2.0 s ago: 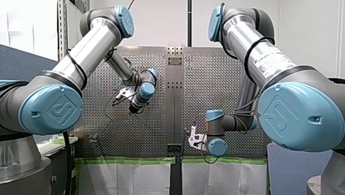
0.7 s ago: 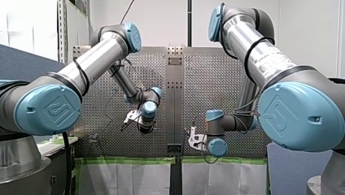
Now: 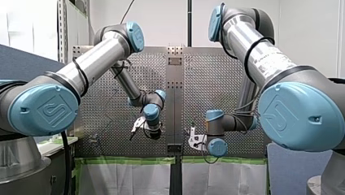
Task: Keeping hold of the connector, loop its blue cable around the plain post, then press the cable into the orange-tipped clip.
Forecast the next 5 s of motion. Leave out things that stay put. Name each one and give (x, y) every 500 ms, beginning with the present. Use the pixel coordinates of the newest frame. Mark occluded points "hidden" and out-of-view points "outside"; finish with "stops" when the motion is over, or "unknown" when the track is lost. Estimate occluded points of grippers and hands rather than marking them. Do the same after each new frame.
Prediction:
robot's left gripper: (157, 137) (167, 138) (173, 136) (180, 137) (180, 138) (181, 137) (178, 143) (181, 139) (183, 139) (183, 136) (183, 136)
robot's right gripper: (207, 139) (206, 139) (205, 139) (205, 139) (205, 138) (205, 139) (207, 141) (209, 146) (212, 144) (214, 144) (216, 143)

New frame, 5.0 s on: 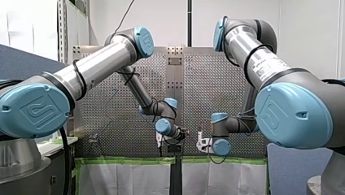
robot's left gripper: (183, 136) (182, 135) (182, 135) (182, 136) (181, 136) (182, 137) (182, 137) (180, 137) (178, 136) (177, 136) (174, 138)

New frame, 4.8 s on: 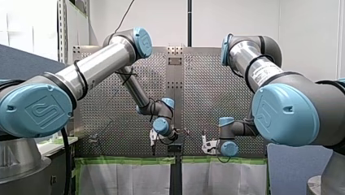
robot's left gripper: (176, 136) (175, 137) (178, 129) (174, 126) (172, 132) (172, 132) (172, 132) (174, 129) (177, 132) (180, 134) (183, 135)
robot's right gripper: (216, 144) (217, 144) (213, 148) (209, 151) (213, 151) (213, 151) (205, 150) (205, 149) (212, 150) (215, 151) (216, 151)

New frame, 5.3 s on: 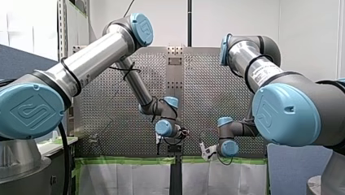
robot's left gripper: (184, 134) (186, 134) (185, 135) (178, 138) (167, 142) (169, 119) (168, 121) (167, 124) (164, 129) (165, 138) (164, 137)
robot's right gripper: (216, 152) (215, 152) (215, 152) (214, 154) (214, 155) (210, 156) (205, 153) (202, 151) stops

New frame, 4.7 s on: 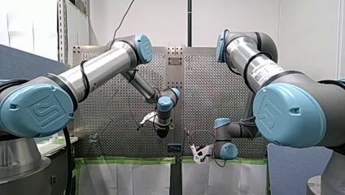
robot's left gripper: (163, 138) (164, 138) (167, 144) (166, 154) (168, 160) (166, 163) (163, 175) (165, 174) (166, 167) (164, 155) (169, 145)
robot's right gripper: (201, 151) (200, 152) (200, 152) (199, 153) (199, 153) (200, 153) (200, 153) (200, 153) (203, 153) (208, 150) (210, 150)

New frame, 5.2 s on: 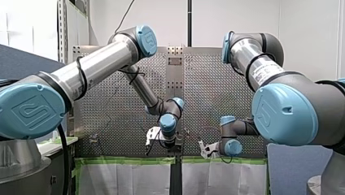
blue cable with connector: (138, 125) (139, 125) (139, 124) (140, 124) (140, 123) (141, 123) (141, 122) (142, 122) stops
robot's left gripper: (171, 145) (173, 146) (175, 139) (174, 138) (174, 140) (176, 137) (178, 135) (175, 138) (176, 132) (173, 128) (173, 133)
robot's right gripper: (211, 149) (211, 145) (212, 143) (214, 141) (214, 142) (215, 136) (218, 135) (218, 133) (220, 131) (224, 127) (223, 125)

